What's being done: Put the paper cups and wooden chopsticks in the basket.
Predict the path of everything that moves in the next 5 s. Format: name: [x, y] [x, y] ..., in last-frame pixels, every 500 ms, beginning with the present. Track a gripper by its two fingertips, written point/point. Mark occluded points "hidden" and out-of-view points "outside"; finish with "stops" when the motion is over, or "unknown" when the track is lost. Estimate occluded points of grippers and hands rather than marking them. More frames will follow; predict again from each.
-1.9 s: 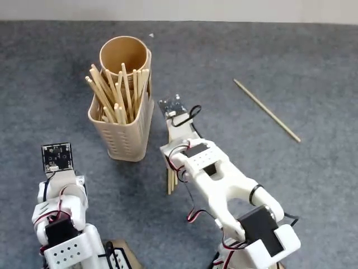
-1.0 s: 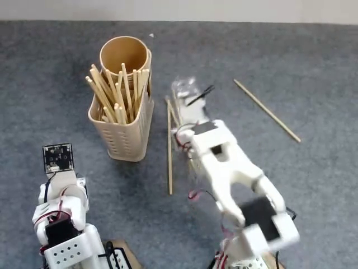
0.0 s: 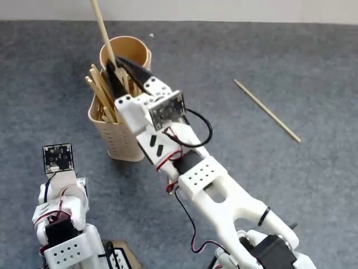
wooden chopstick: [107, 42] [122, 83] [128, 100] [128, 100] [126, 100] [123, 101] [120, 104] [117, 107] stops
right gripper: [109, 61]/[116, 57] [156, 84]/[176, 80] [172, 125]/[194, 119] [169, 151]/[186, 144] [166, 157]/[181, 149] [164, 159]/[179, 152] [165, 162]/[180, 154] [165, 164]/[182, 157] [158, 173]/[174, 165] [178, 162]/[195, 156] [162, 174]/[178, 166]

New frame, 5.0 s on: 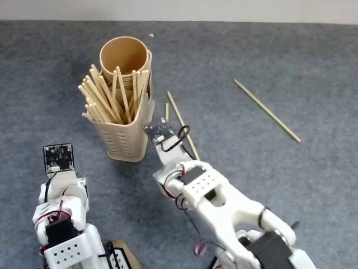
wooden chopstick: [116, 108] [115, 102] [115, 99] stops
wooden chopstick: [167, 150] [171, 147] [173, 145] [173, 146] [178, 144] [187, 134] [190, 131] [189, 127] [175, 110] [148, 81] [121, 53]
wooden chopstick: [186, 132] [186, 132] [185, 132] [185, 132] [185, 132] [190, 129] [191, 127] [190, 124] [177, 108] [149, 80] [122, 53]
beige plastic basket: [124, 111] [123, 105] [123, 101] stops
stack of brown paper cups: [125, 68] [123, 62] [122, 59] stops
right gripper: [162, 174]/[178, 166] [173, 150]/[189, 144] [175, 142]/[191, 136] [171, 158]/[187, 149] [178, 155]/[192, 144] [188, 142]/[196, 137] [192, 140]/[198, 136] [193, 136]/[198, 132] [180, 122]/[185, 118] [151, 103]/[158, 100] [123, 84]/[130, 83]

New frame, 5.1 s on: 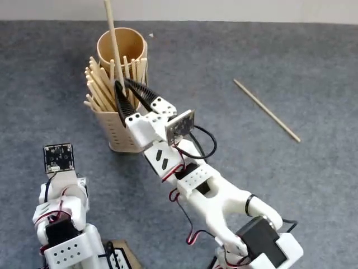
wooden chopstick: [115, 47] [111, 97] stops
wooden chopstick: [116, 47] [113, 96] stops
wooden chopstick: [267, 110] [267, 110] [267, 110] [267, 110] [266, 104] [263, 88] [240, 76] [187, 71] [135, 66] [129, 81] [124, 95]
left gripper: [69, 187]/[73, 186] [69, 187]/[73, 186] [69, 187]/[74, 186] [70, 187]/[74, 187] [70, 187]/[74, 187] [70, 187]/[74, 187] [70, 187]/[74, 187] [70, 187]/[74, 187] [70, 187]/[74, 187] [77, 188]/[81, 187] [83, 188]/[88, 188]
right gripper: [117, 81]/[125, 79] [143, 80]/[175, 66] [217, 89]/[245, 84] [270, 113]/[294, 111] [260, 108]/[275, 103] [260, 93]/[269, 90] [238, 83]/[244, 81] [185, 82]/[192, 80] [133, 81]/[139, 79] [166, 105]/[172, 102] [200, 128]/[204, 126]

